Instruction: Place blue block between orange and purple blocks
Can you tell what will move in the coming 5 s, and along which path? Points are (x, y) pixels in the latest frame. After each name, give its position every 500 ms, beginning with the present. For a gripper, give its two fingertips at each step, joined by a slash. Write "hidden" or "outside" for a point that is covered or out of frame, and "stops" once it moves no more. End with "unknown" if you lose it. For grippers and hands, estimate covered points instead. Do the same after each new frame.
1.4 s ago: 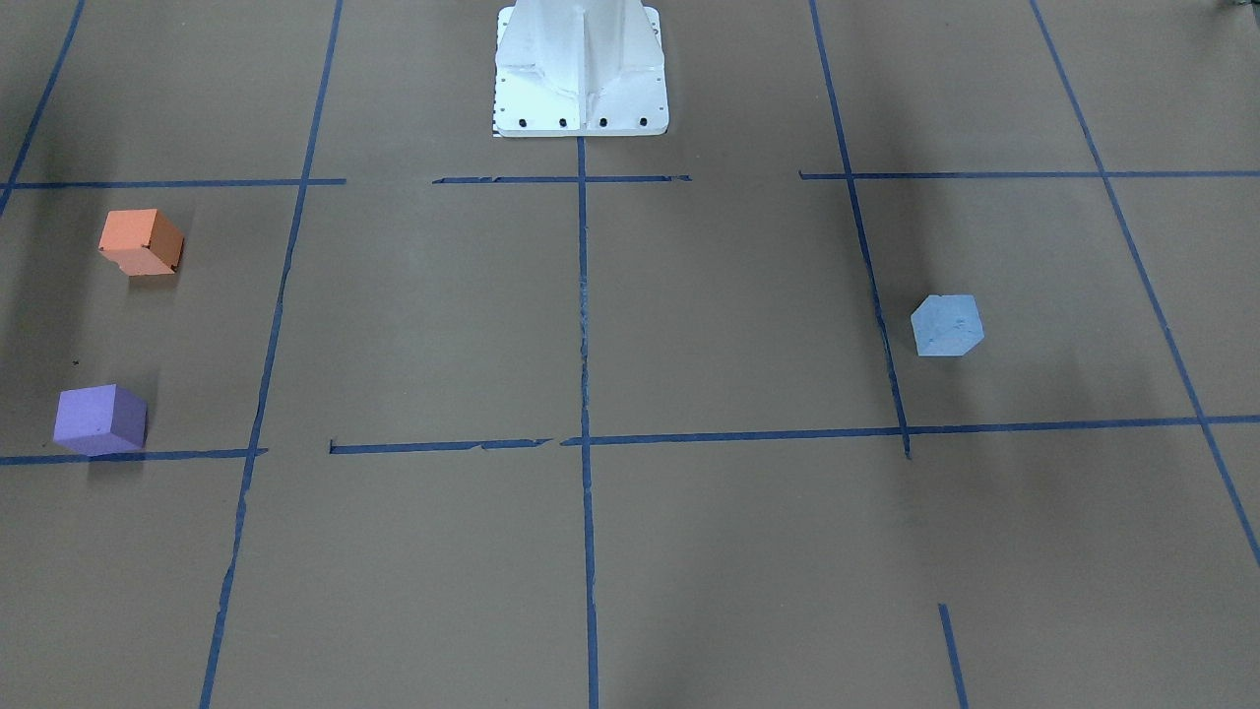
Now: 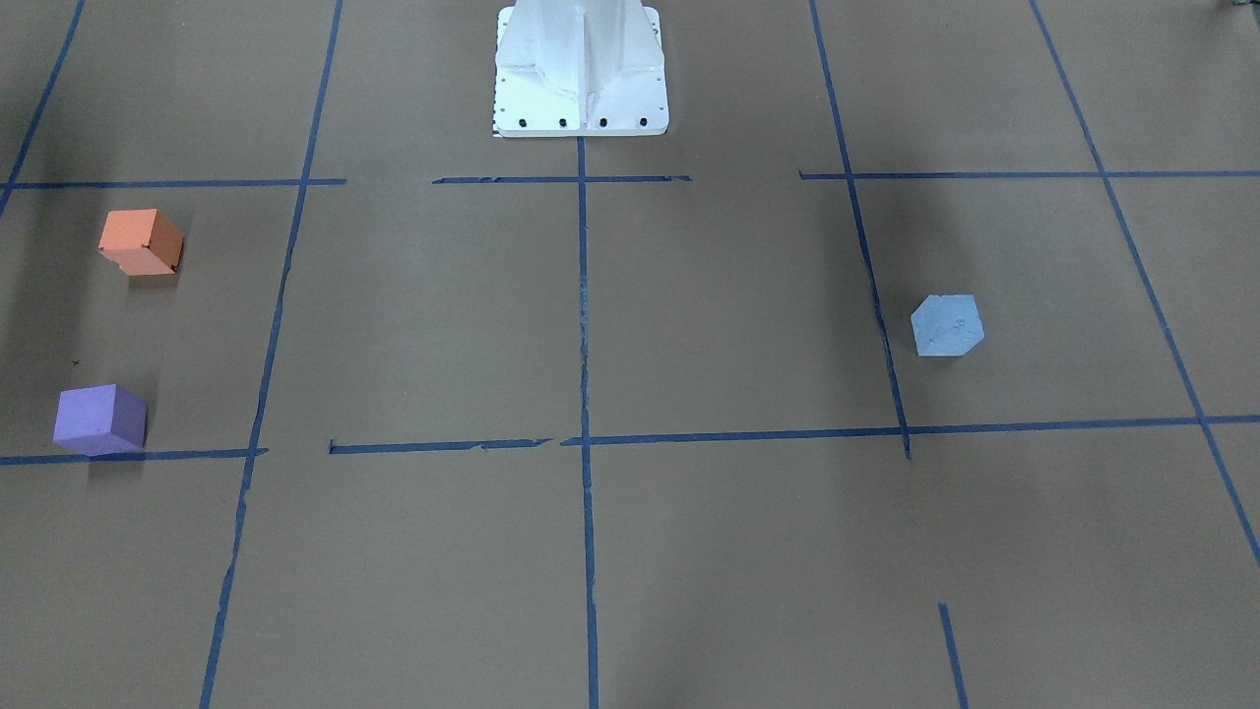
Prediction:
light blue block: (947, 325) (947, 325) (947, 325) (943, 324) (934, 323) (839, 328) (709, 335) (598, 340) stops
robot's left gripper: outside/(1220, 273) (1089, 308)/(1024, 300) (992, 318)/(931, 316) (967, 322)/(906, 322) (948, 320)/(905, 321) (841, 318)/(799, 320) (670, 321)/(629, 322) (613, 330)/(574, 330) (637, 331)/(568, 332) (807, 338)/(731, 332) (1105, 344)/(1020, 326)

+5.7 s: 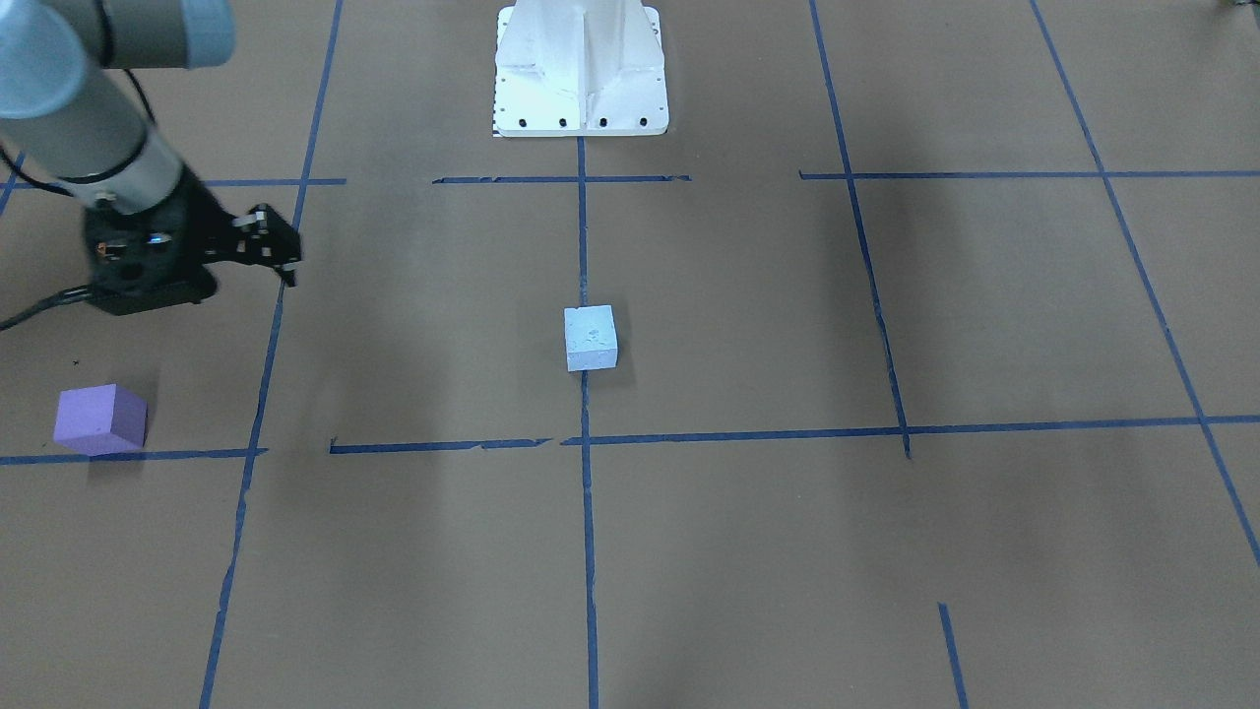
light blue block: (591, 337) (591, 337) (591, 337) (586, 338) (550, 343) (515, 349) (449, 349) (306, 337) (163, 325) (124, 322) (127, 324)
robot's right gripper: (279, 284)/(191, 300) (519, 287)/(441, 291) (639, 332)/(566, 334) (629, 346)/(559, 347) (619, 341)/(551, 342) (596, 349)/(552, 349) (439, 342)/(391, 343) (234, 317)/(183, 321) (161, 311)/(113, 314) (150, 321)/(102, 325) (116, 306)/(41, 315)

